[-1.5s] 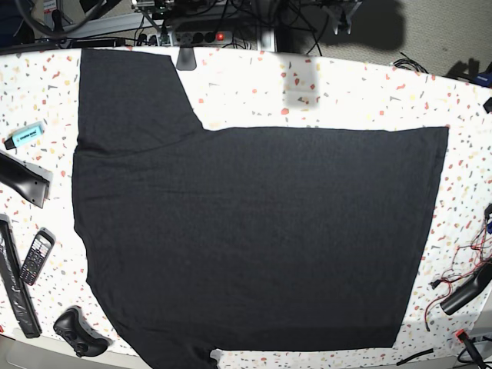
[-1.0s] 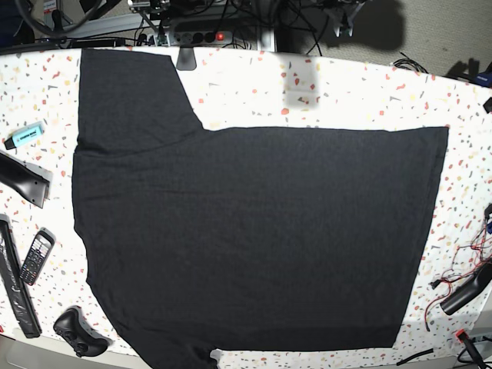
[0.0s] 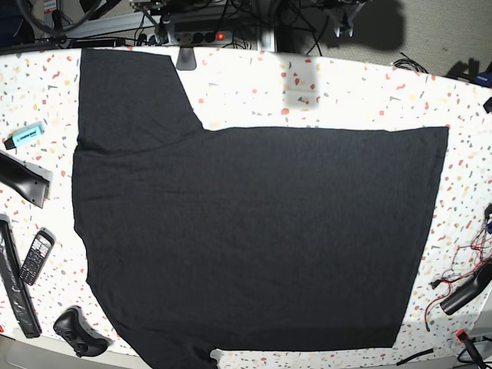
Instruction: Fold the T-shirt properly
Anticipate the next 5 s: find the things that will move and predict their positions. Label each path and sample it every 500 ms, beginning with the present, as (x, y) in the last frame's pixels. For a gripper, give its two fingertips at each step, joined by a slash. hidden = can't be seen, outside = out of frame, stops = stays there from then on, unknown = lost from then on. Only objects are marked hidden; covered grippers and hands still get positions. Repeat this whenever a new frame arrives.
robot's left gripper: (333, 16)/(325, 16) (346, 13)/(338, 13) (388, 14)/(381, 14) (414, 37)/(406, 35) (438, 99)/(429, 93) (424, 129)/(414, 116) (419, 148)/(412, 135) (419, 142)/(418, 141) (415, 141)/(414, 141) stops
robot's right gripper: (186, 21)/(179, 21) (171, 8)/(164, 9) (161, 1)/(154, 3) outside (129, 50)/(120, 57) (89, 99)/(78, 105) (71, 104)/(61, 109) (71, 103)/(60, 109) (76, 103)/(51, 123) (76, 92)/(59, 112) (103, 98)/(89, 118)

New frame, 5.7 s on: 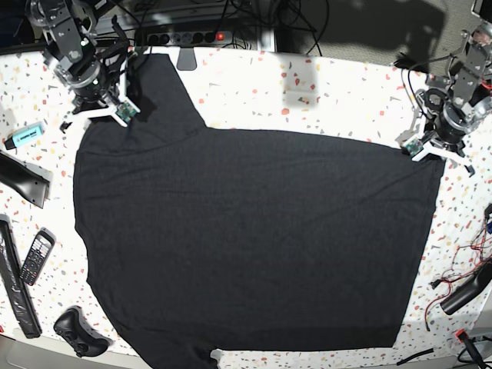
black T-shirt: (240, 227) (241, 220) (244, 196) (245, 198) (245, 206) (245, 215) (245, 216) (244, 215) (244, 215) (244, 209) (243, 195)
robot's left gripper: (415, 144)/(414, 143) (418, 131)/(418, 130) (440, 114)/(439, 114) (447, 86)/(446, 85) (459, 136)/(458, 135) (459, 173)/(458, 172) (436, 169)/(435, 169) (430, 177)/(419, 165) (433, 196)/(423, 190) (409, 188)/(409, 188) (406, 153)/(405, 153)
robot's right gripper: (130, 104)/(125, 110) (110, 110)/(109, 111) (80, 69)/(80, 70) (80, 45)/(80, 46) (75, 120)/(74, 121) (69, 164)/(68, 164) (78, 166)/(78, 167) (80, 153)/(68, 159) (64, 178)/(53, 181) (69, 162)/(68, 162) (98, 126)/(98, 126)

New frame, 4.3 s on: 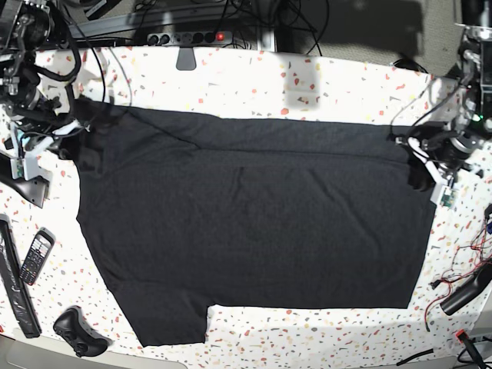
black T-shirt: (244, 215) (243, 201) (242, 186) (242, 179) (243, 177) (243, 174) (243, 170) stops
robot's left gripper: (414, 196)/(414, 196) (408, 169)/(408, 169) (402, 130)/(402, 130) (411, 109)/(411, 109) (413, 110)/(413, 110) (412, 110)/(412, 110) (415, 114)/(415, 114) (443, 202)/(427, 194) (436, 258)/(423, 259) (435, 261)/(423, 264) (435, 245)/(422, 247)
robot's right gripper: (72, 169)/(72, 169) (91, 142)/(90, 142) (91, 101)/(91, 101) (60, 85)/(60, 85) (62, 117)/(62, 117) (99, 80)/(98, 80) (89, 77)/(89, 78) (80, 140)/(67, 146) (78, 143)/(64, 148) (78, 133)/(64, 138) (77, 128)/(64, 133)

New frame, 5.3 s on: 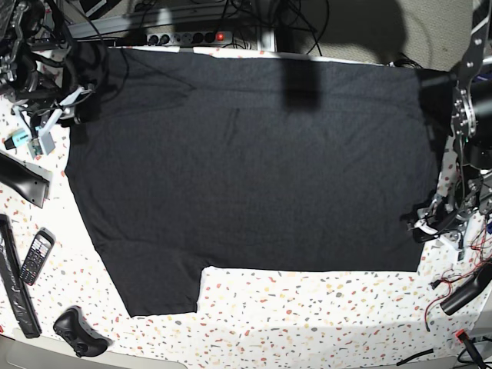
black T-shirt: (243, 169) (243, 169) (243, 169) (243, 169) (243, 169) (243, 169) (243, 169) (242, 169) (243, 168) (246, 162) (249, 147)
robot's left gripper: (422, 242)/(410, 244) (403, 242)/(402, 242) (406, 243)/(405, 243) (406, 241)/(405, 241) (406, 241)/(406, 241) (406, 241)/(406, 241) (407, 241)/(406, 241) (406, 241)/(406, 241) (400, 246)/(400, 246) (425, 246)/(424, 246) (450, 242)/(450, 242)
robot's right gripper: (82, 131)/(69, 136) (82, 131)/(69, 136) (82, 201)/(69, 203) (80, 276)/(66, 275) (101, 253)/(82, 251) (96, 238)/(76, 238) (100, 231)/(85, 230) (95, 225)/(91, 225) (106, 238)/(104, 238) (102, 233)/(101, 233) (67, 214)/(65, 214)

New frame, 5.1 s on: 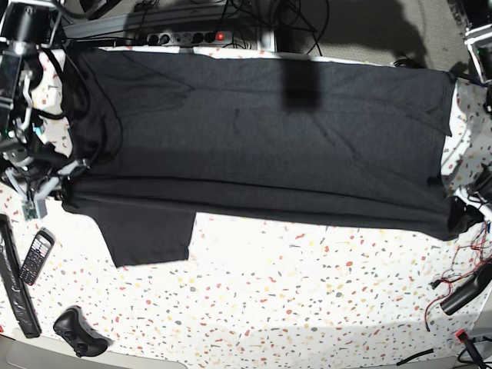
black T-shirt: (249, 143) (242, 125) (241, 125) (241, 125) (241, 125) (241, 125) (241, 125) (246, 120) (250, 115) stops
robot's left gripper: (454, 240)/(454, 240) (460, 191)/(459, 191) (473, 178)/(458, 176) (456, 202)/(441, 200) (440, 204)/(425, 203) (440, 204)/(425, 203) (440, 204)/(425, 203) (442, 200)/(426, 199) (442, 201)/(427, 199) (442, 201)/(427, 199) (450, 197)/(435, 195)
robot's right gripper: (64, 208)/(63, 208) (56, 166)/(55, 166) (73, 176)/(56, 177) (96, 231)/(79, 232) (106, 248)/(91, 247) (103, 220)/(93, 219) (106, 236)/(105, 236) (143, 207)/(143, 207) (185, 120)/(184, 120) (198, 77)/(198, 77) (204, 80)/(192, 95)

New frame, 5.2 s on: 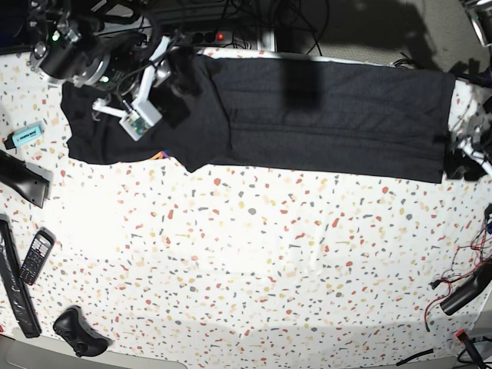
black T-shirt: (251, 112) (251, 112) (251, 112) (251, 112) (270, 117) (271, 119) (255, 118) (238, 116) stops
robot's left gripper: (463, 187)/(449, 185) (477, 155)/(464, 155) (448, 145)/(439, 149) (428, 154)/(427, 154) (460, 171)/(459, 172) (413, 173)/(411, 172) (321, 162)/(319, 162) (288, 172)/(272, 161) (360, 143)/(345, 132) (334, 123)/(327, 118) (309, 113)/(301, 103)
robot's right gripper: (191, 100)/(178, 114) (170, 111)/(157, 125) stops

